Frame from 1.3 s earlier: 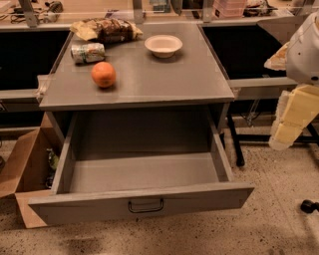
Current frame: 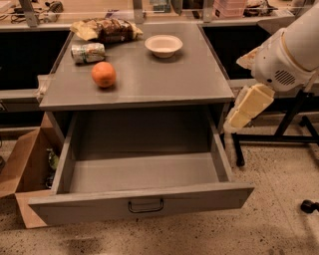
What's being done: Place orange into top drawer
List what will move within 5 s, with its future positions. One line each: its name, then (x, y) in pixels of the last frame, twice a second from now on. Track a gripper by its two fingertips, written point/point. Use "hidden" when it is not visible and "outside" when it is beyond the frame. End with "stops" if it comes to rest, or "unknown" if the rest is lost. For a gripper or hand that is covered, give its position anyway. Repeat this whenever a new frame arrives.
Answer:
robot gripper with yellow fingers: (228, 129)/(238, 62) (207, 108)/(222, 45) (187, 87)/(207, 28) (162, 75)/(185, 21) (150, 74)/(175, 25) (125, 78)/(149, 35) (110, 82)/(135, 43) (100, 86)/(126, 51) (93, 86)/(120, 53) (89, 81)/(108, 59) (90, 79)/(106, 59)

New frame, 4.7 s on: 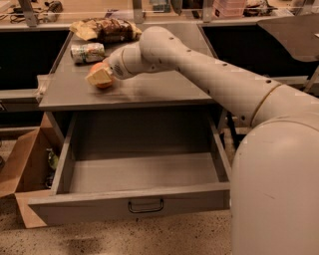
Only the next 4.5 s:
orange: (102, 75) (106, 73) (111, 70) (111, 83) (115, 120) (128, 139) (142, 157) (142, 160) (143, 162) (146, 168)
robot gripper with yellow fingers: (88, 80)/(104, 61) (92, 78)/(108, 58) (96, 77)/(112, 54) (96, 89)/(112, 66) (99, 129)/(114, 103) (114, 147)/(128, 124) (129, 164)/(143, 144) (130, 167)/(143, 147) (131, 169)/(144, 149) (126, 180)/(156, 141)

